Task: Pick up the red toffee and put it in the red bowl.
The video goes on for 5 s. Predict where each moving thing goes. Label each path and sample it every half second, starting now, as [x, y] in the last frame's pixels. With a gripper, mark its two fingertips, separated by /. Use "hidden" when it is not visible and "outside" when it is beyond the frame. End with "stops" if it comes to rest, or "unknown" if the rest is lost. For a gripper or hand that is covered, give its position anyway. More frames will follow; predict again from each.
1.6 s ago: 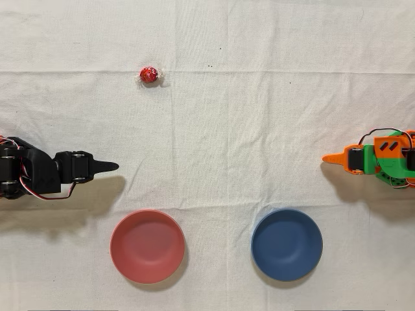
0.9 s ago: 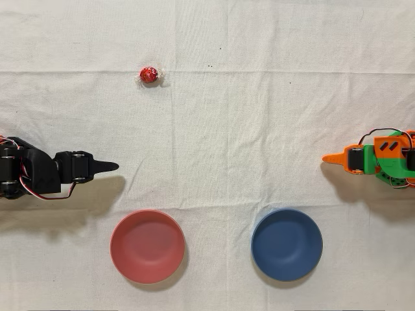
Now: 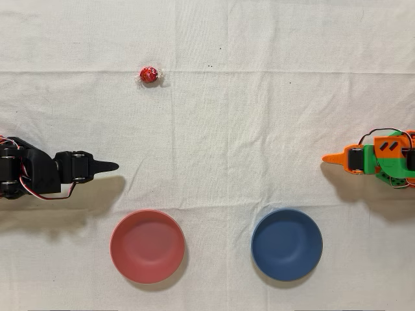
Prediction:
gripper: [116, 166]/[116, 166] [116, 166]/[116, 166] [116, 166]/[116, 166] [117, 166]/[117, 166] [118, 165]/[118, 165] [131, 164]/[131, 164] [155, 145]/[155, 145] [140, 118]/[140, 118] [146, 95]/[146, 95] [137, 66]/[141, 59] [135, 76]/[145, 61]

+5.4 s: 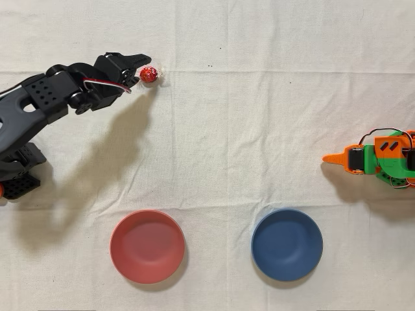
red wrapped toffee: [149, 75] [149, 75] [151, 73] [152, 74] [152, 75] [154, 73] [158, 77] [164, 80] [169, 91] stops
gripper: [140, 76]/[150, 61] [142, 72]/[151, 55] [147, 78]/[156, 61] [152, 83]/[161, 65] [145, 87]/[155, 67] [146, 81]/[156, 61] [150, 84]/[153, 75] [153, 88]/[159, 75] [152, 113]/[161, 94] [158, 108]/[168, 88] [161, 105]/[173, 79]

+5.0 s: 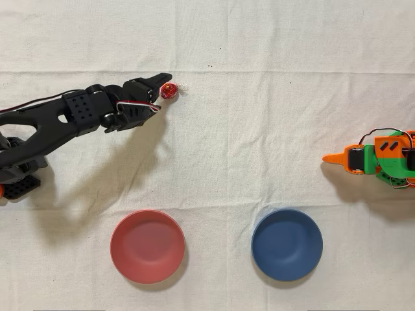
red wrapped toffee: [169, 91] [169, 91] [168, 93] [166, 97] [161, 108] [163, 151] [156, 216] [149, 246] [146, 251] [146, 249] [151, 234]
gripper: [161, 105]/[173, 79] [166, 102]/[176, 75] [169, 102]/[174, 88] [168, 101]/[172, 91] [162, 110]/[167, 99] [164, 155]/[171, 146] [156, 224]/[166, 220] [141, 256]/[152, 255] [139, 253]/[150, 251] [144, 255]/[154, 254] [146, 253]/[167, 249]

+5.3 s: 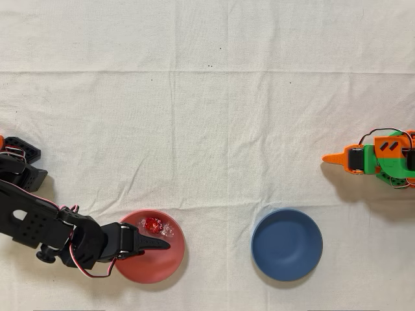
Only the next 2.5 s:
gripper: [146, 252]/[168, 248] [150, 242]/[156, 241] [152, 207]/[152, 207] [139, 170]/[139, 170] [128, 158]/[128, 158] [119, 159]/[119, 159]

